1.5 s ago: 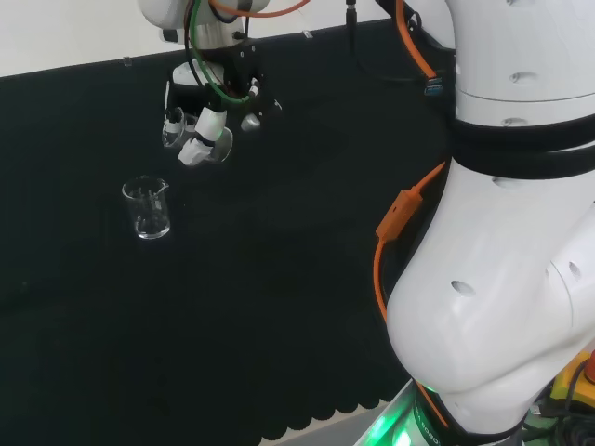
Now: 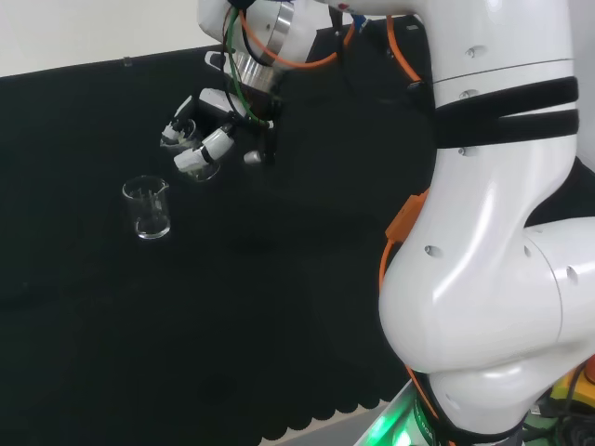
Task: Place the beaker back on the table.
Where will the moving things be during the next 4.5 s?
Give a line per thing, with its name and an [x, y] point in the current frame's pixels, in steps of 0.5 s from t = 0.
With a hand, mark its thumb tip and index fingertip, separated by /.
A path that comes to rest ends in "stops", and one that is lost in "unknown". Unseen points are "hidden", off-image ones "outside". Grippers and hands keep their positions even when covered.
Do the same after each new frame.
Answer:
clear glass beaker: [191, 151] [190, 155] [189, 158] [188, 164] [186, 170] [186, 173] stops
robot hand: [178, 164]/[166, 139] [176, 166]/[166, 140] [174, 168]/[165, 140] [173, 175]/[165, 147] [172, 182]/[165, 154] [173, 184]/[167, 156] [176, 180]/[167, 148] [181, 174]/[169, 136] [184, 168]/[172, 125] [190, 165]/[179, 119]

